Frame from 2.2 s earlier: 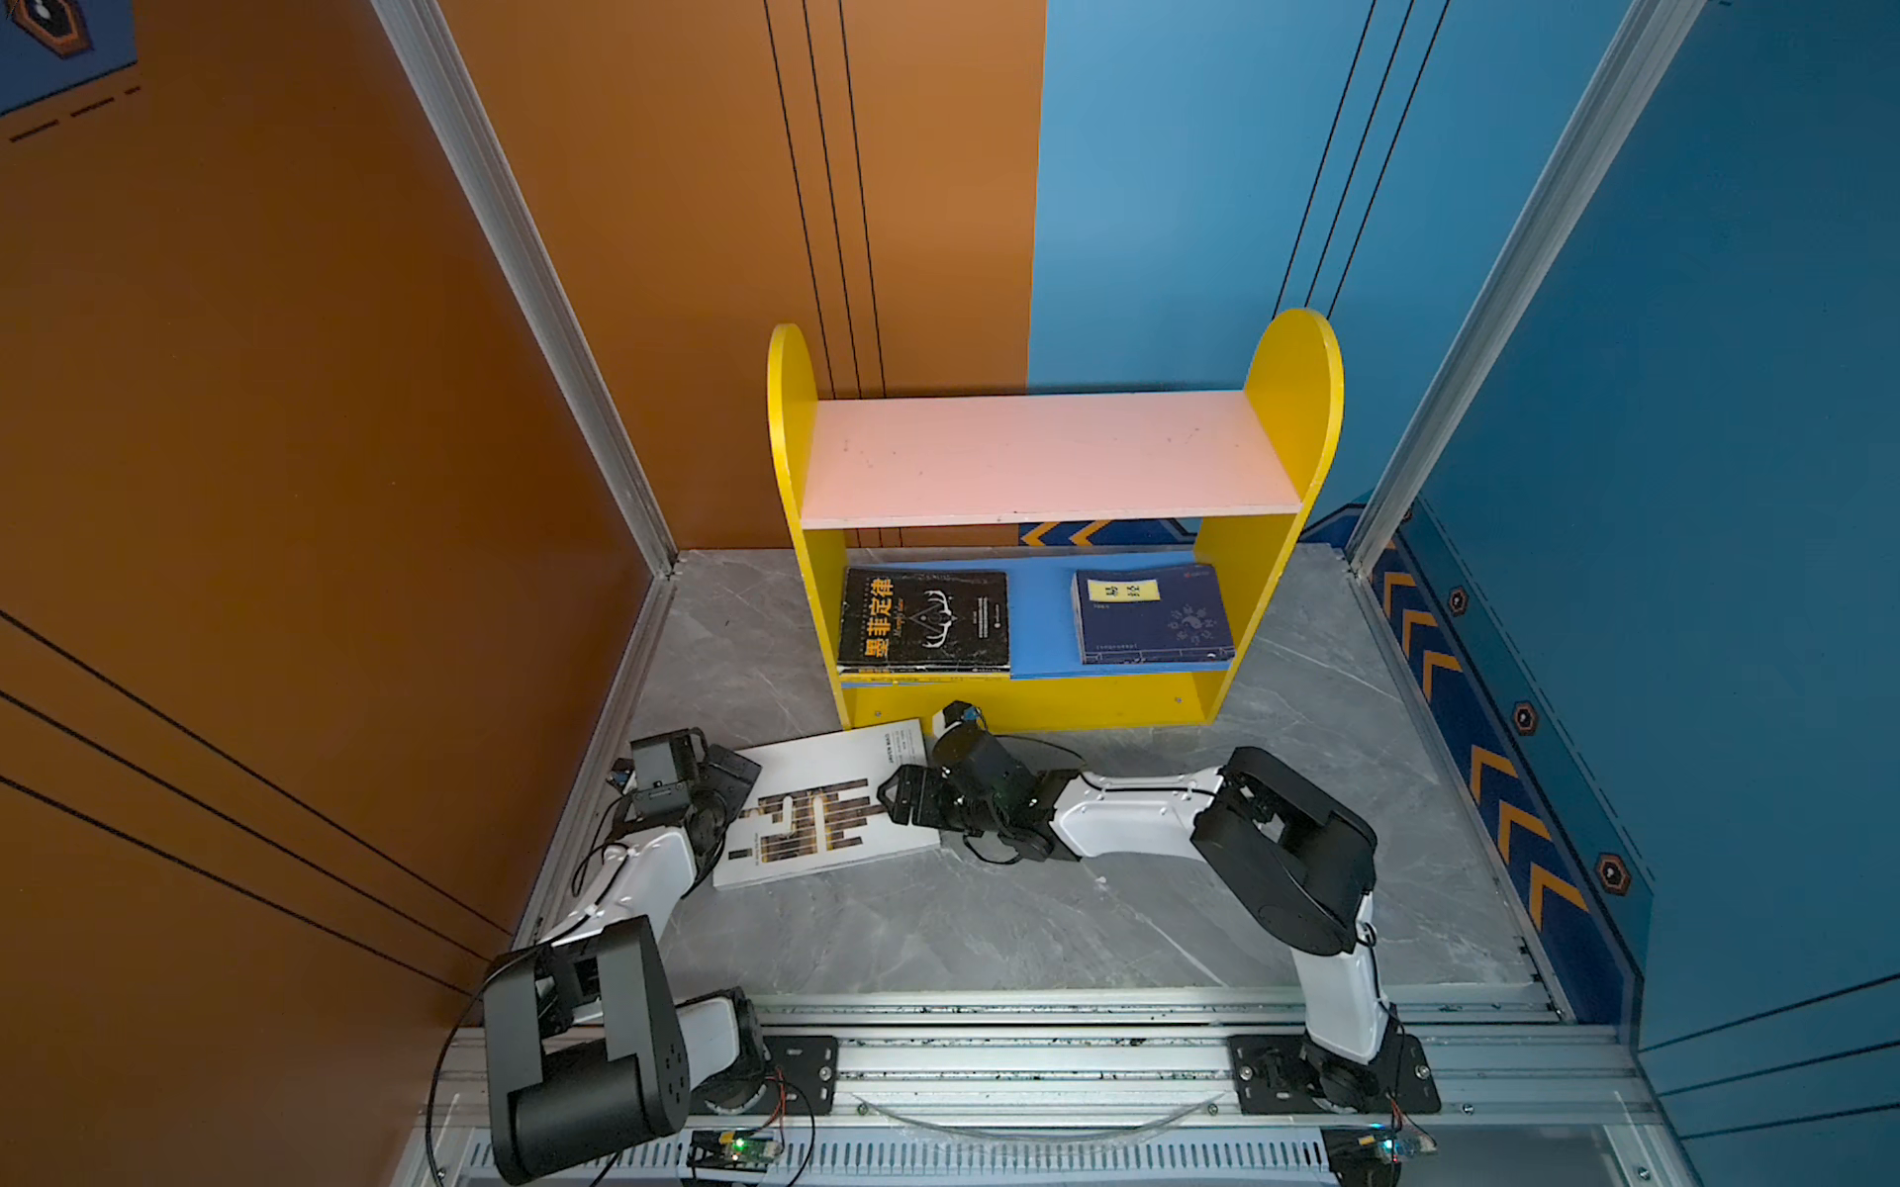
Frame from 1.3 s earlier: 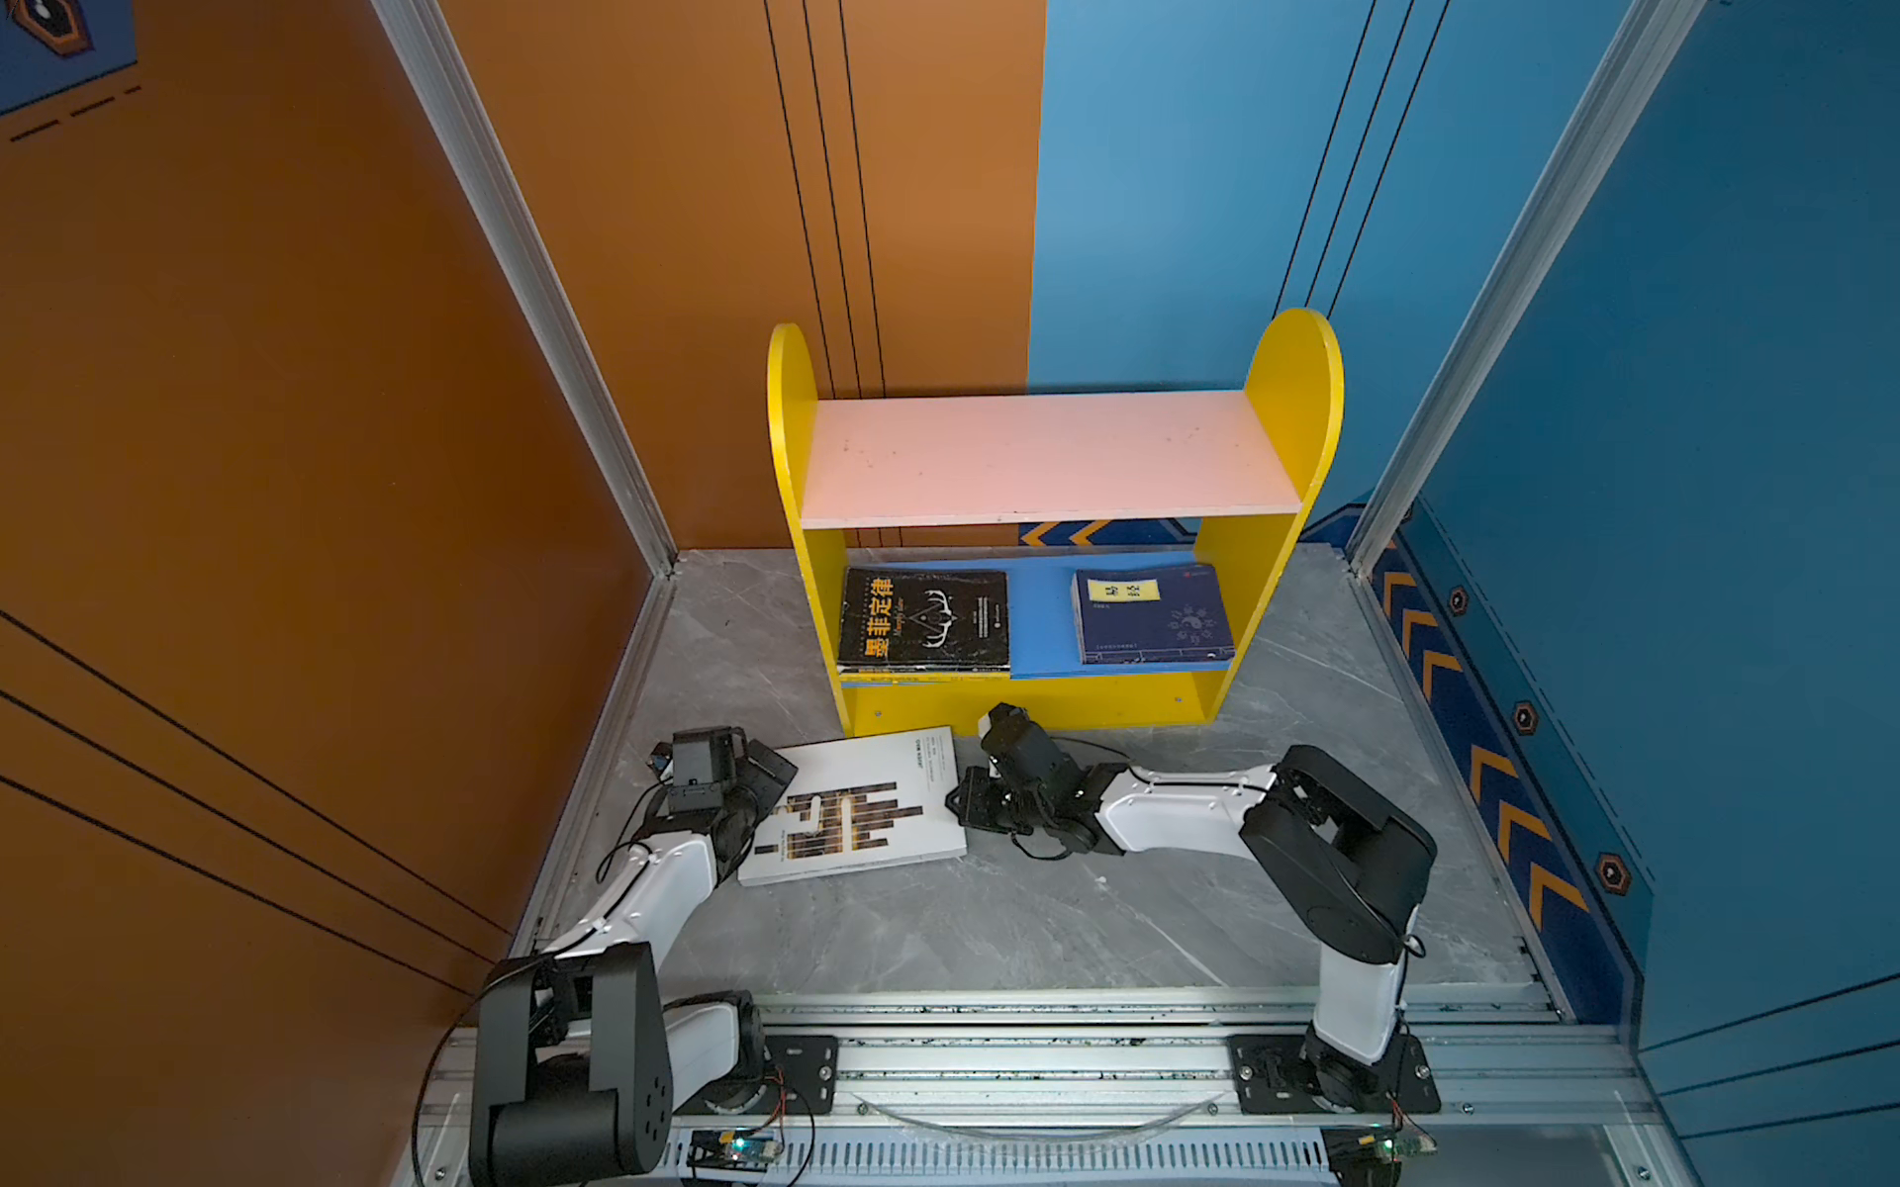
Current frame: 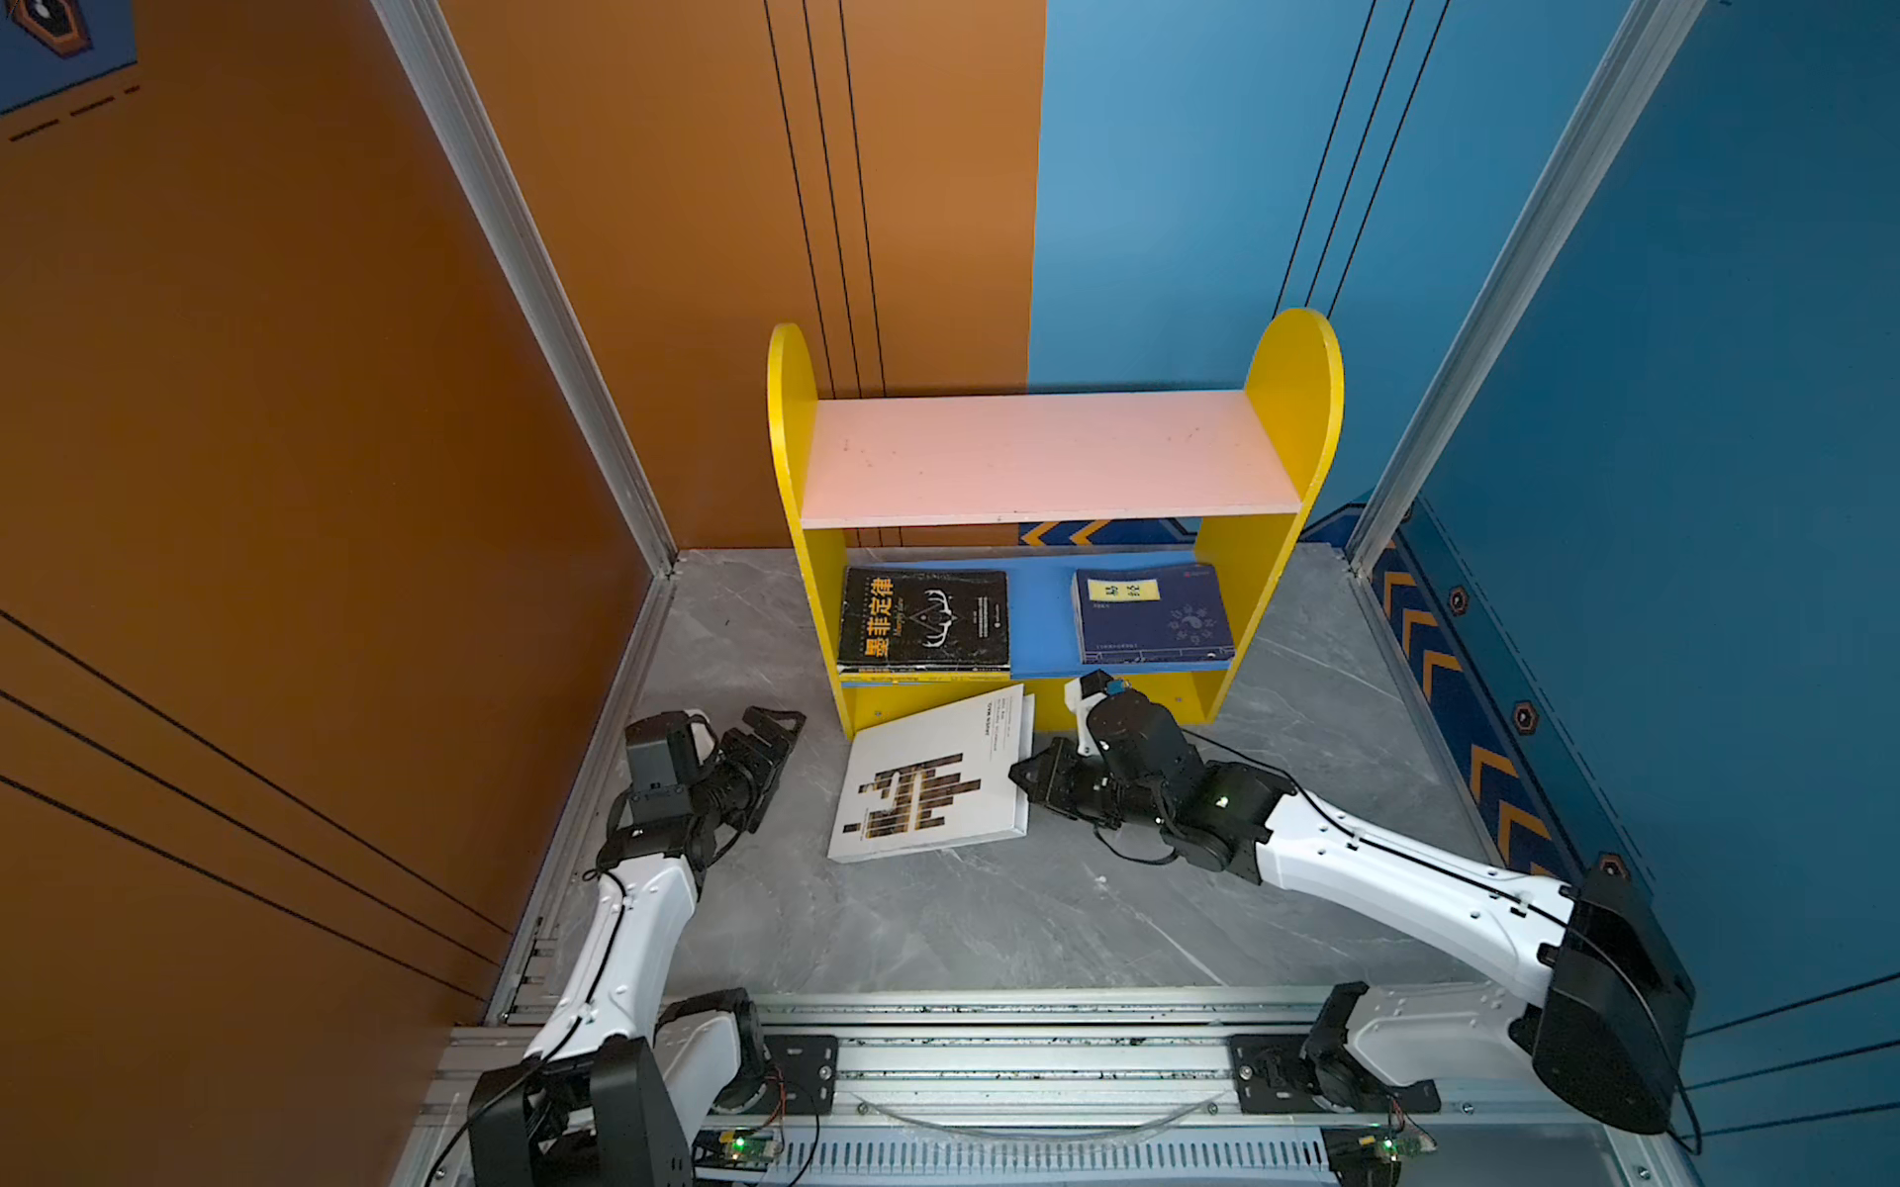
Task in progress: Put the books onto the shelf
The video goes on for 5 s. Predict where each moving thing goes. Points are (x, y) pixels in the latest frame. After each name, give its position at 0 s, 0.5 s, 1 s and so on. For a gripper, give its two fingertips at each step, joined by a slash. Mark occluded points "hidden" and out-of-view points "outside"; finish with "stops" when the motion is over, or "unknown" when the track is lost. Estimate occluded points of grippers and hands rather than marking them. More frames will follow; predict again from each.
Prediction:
white book with brown stripes: (935, 777) (959, 783) (959, 786) (965, 789) (962, 783) (953, 784) (927, 785) (882, 751) (935, 609) (966, 478) (949, 464)
robot's left gripper: (778, 776)/(804, 717) (890, 848)/(907, 788) (912, 873)/(929, 811) (900, 850)/(914, 794) (916, 830)/(927, 789) (923, 802)/(926, 787) (901, 801)/(902, 787) (844, 781)/(849, 771) (907, 604)/(914, 600) (940, 498)/(952, 485) (920, 487)/(947, 440)
robot's right gripper: (1012, 773)/(1014, 774) (1033, 790)/(1034, 791) (1035, 797)/(1036, 799) (1038, 801)/(1039, 802) (1037, 797)/(1038, 798) (1038, 806)/(1047, 818) (1069, 758)/(1096, 805) (1186, 664)/(1206, 716) (1242, 585)/(1265, 624) (1127, 482)/(1168, 510) (1054, 449)/(1106, 477)

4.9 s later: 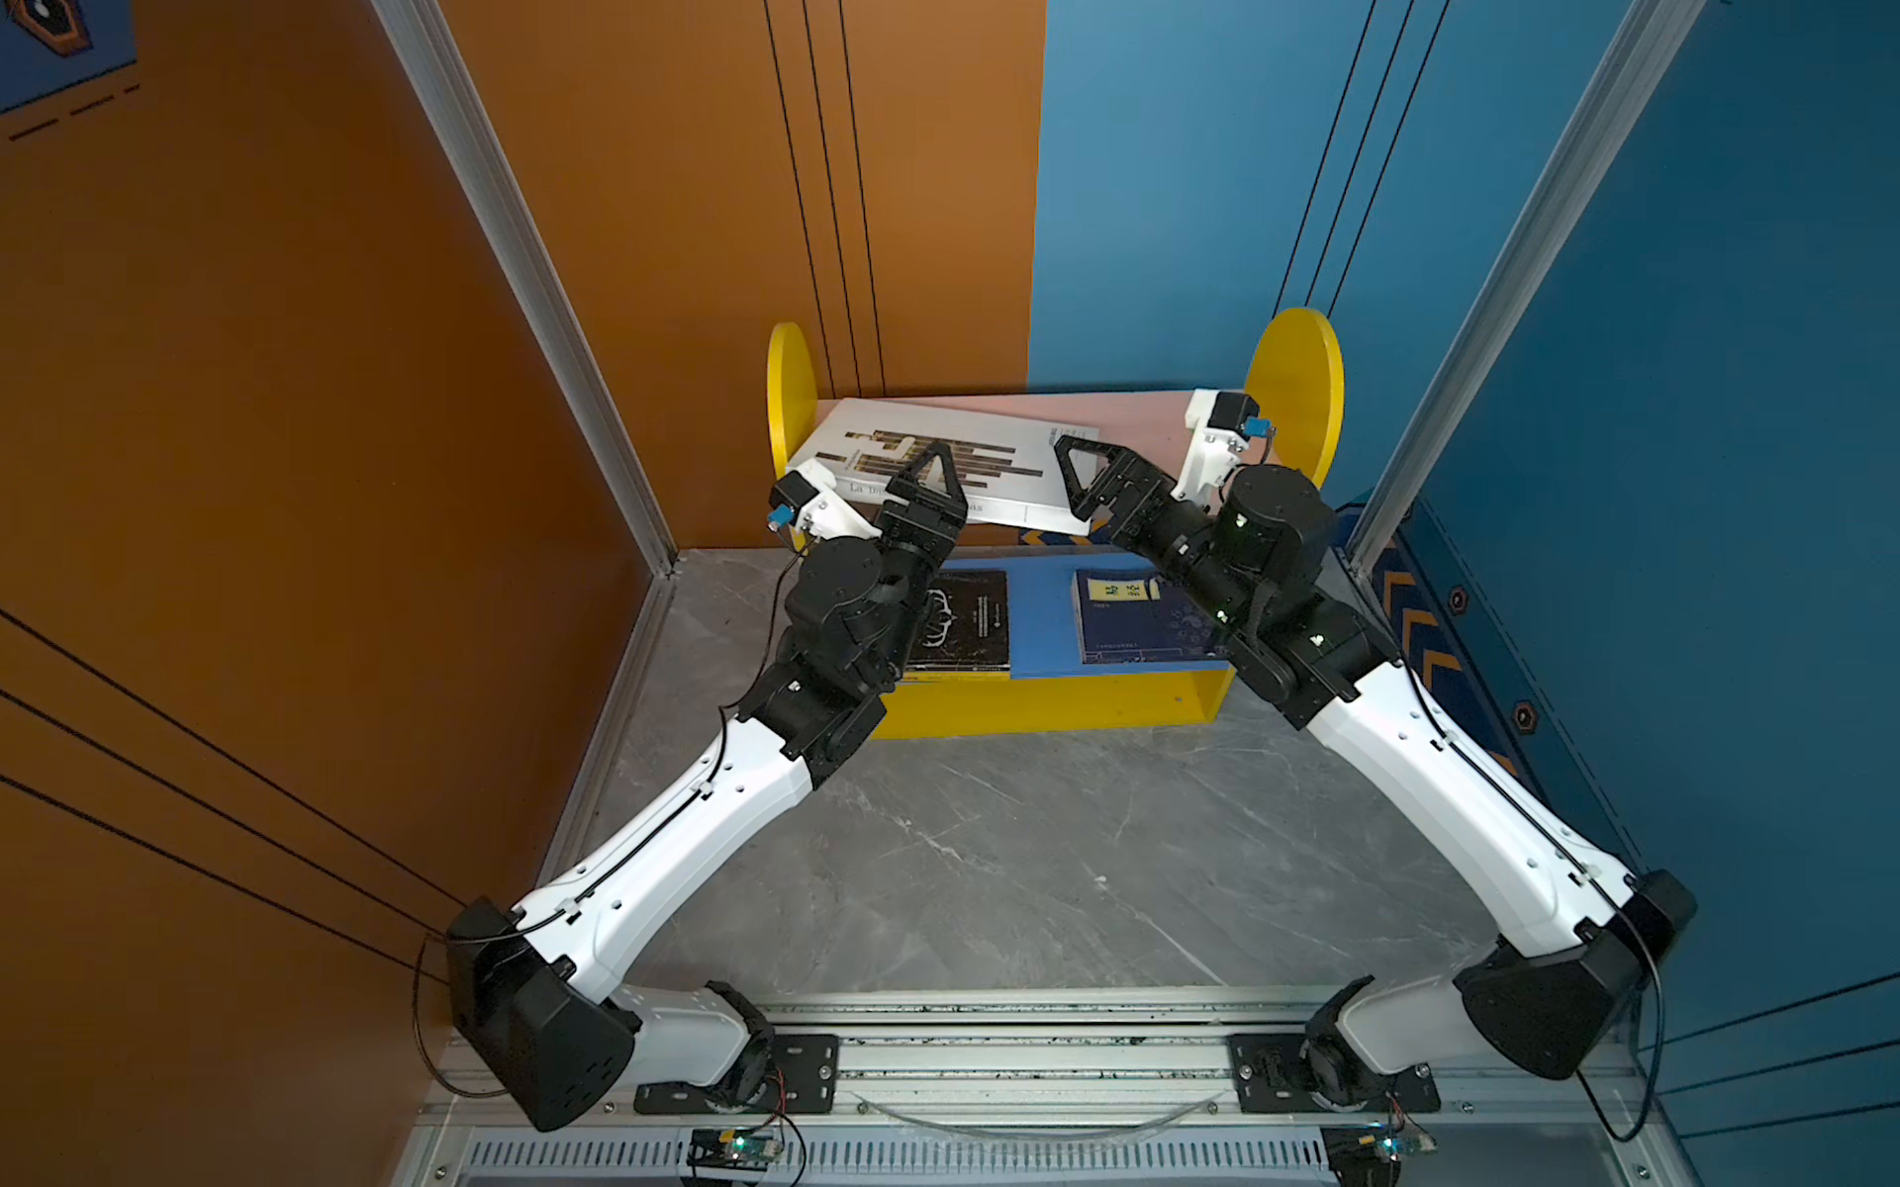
robot's left gripper: (921, 487)/(945, 446) (927, 517)/(963, 454) (904, 570)/(947, 521) (728, 576)/(825, 577) (719, 530)/(802, 528) (743, 519)/(812, 520) (754, 521)/(812, 519) (752, 517)/(806, 512) (749, 523)/(805, 517) (724, 542)/(792, 535) (714, 595)/(791, 580)
robot's right gripper: (1061, 444)/(1112, 473) (1044, 449)/(1094, 476) (1039, 441)/(1091, 466) (1056, 447)/(1122, 458) (1040, 451)/(1102, 458) (1012, 427)/(1071, 435) (1007, 412)/(1064, 422) (1006, 398)/(1062, 410) (1006, 397)/(1061, 409) (1018, 414)/(1083, 421) (1141, 492)/(1223, 485)

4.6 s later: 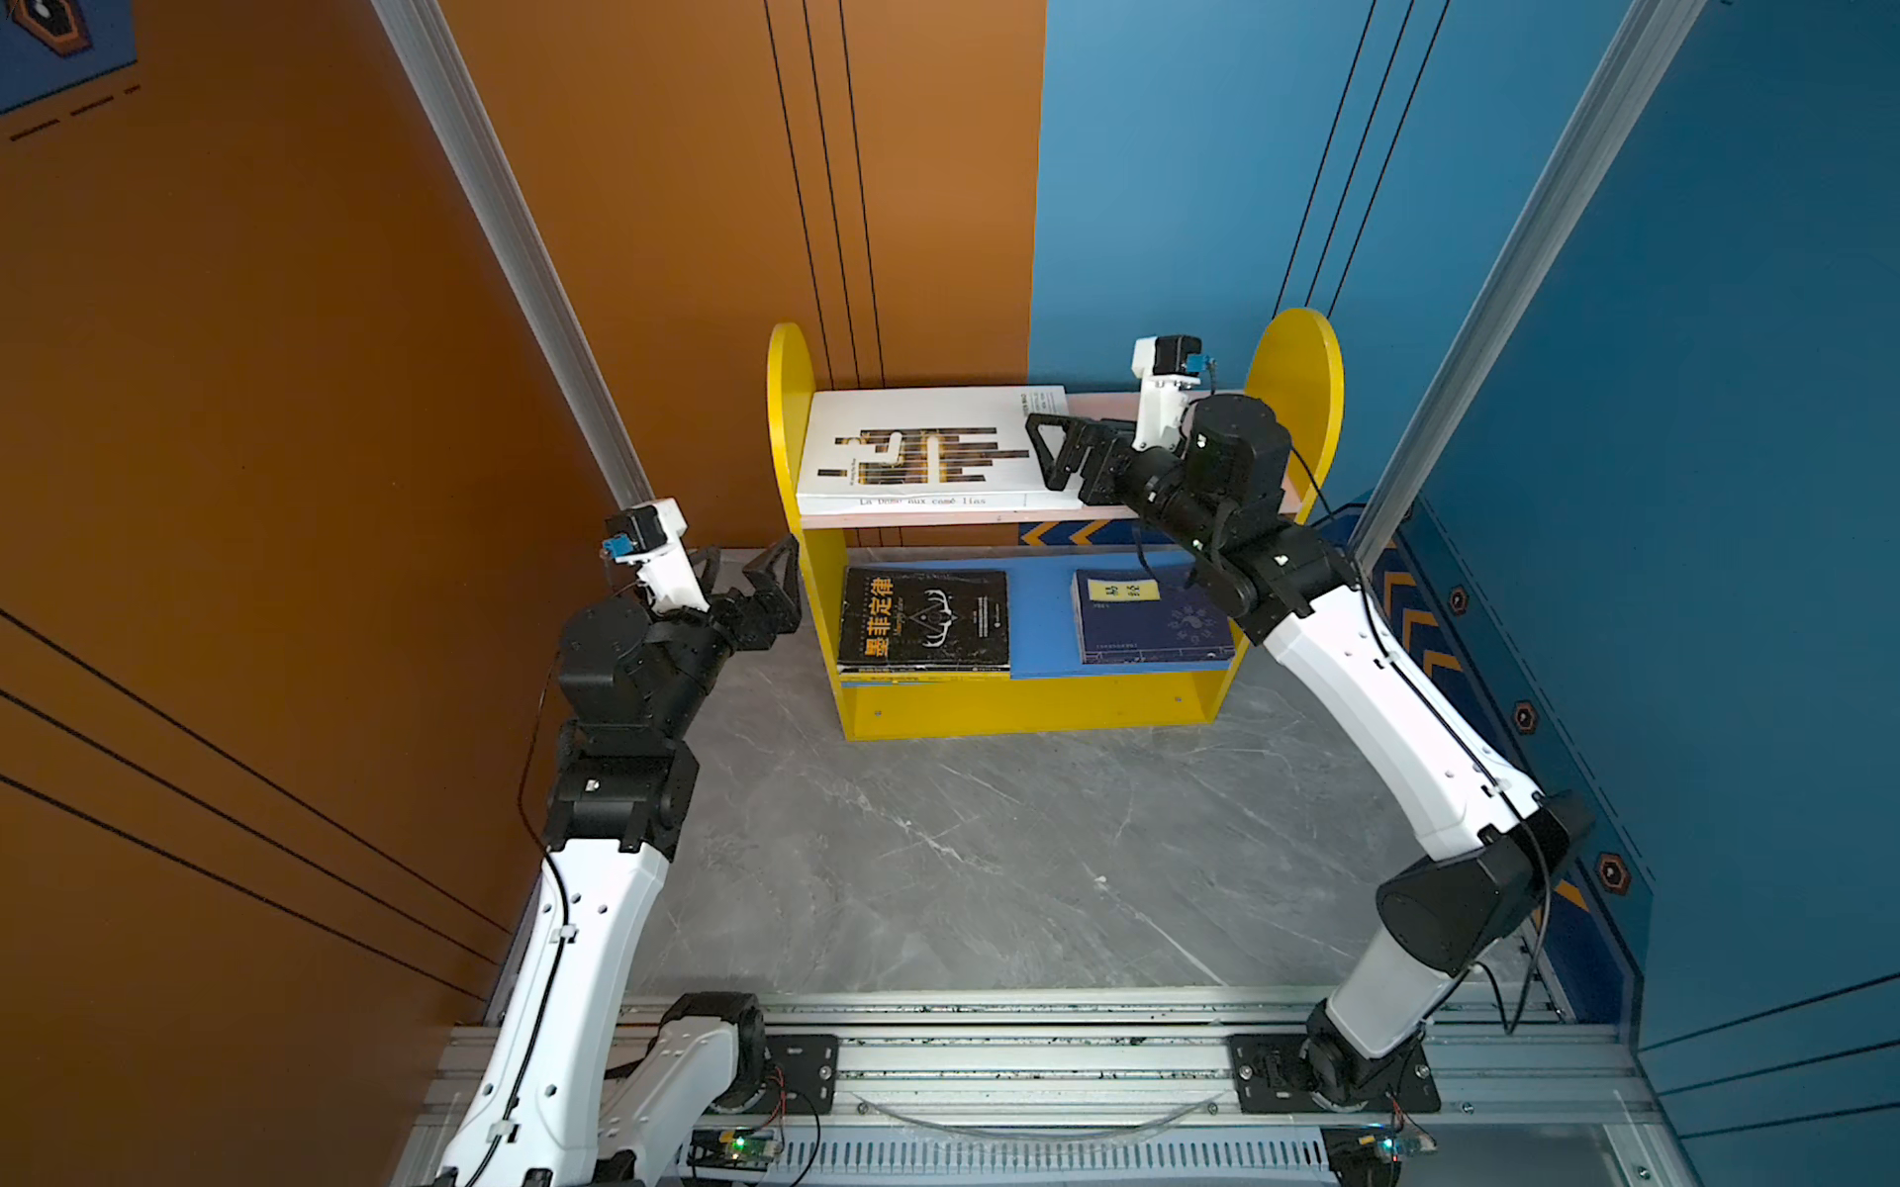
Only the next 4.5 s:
robot's left gripper: (719, 549)/(793, 541) (710, 606)/(788, 589) (676, 714)/(752, 680) (671, 761)/(745, 727) (702, 745)/(776, 725) (731, 720)/(804, 712) stops
robot's right gripper: (1032, 421)/(1100, 425) (1166, 521)/(1251, 516) (1283, 640)/(1380, 660) (1307, 698)/(1392, 735) (1306, 708)/(1387, 746) (1284, 707)/(1363, 735) (1250, 703)/(1327, 717) stops

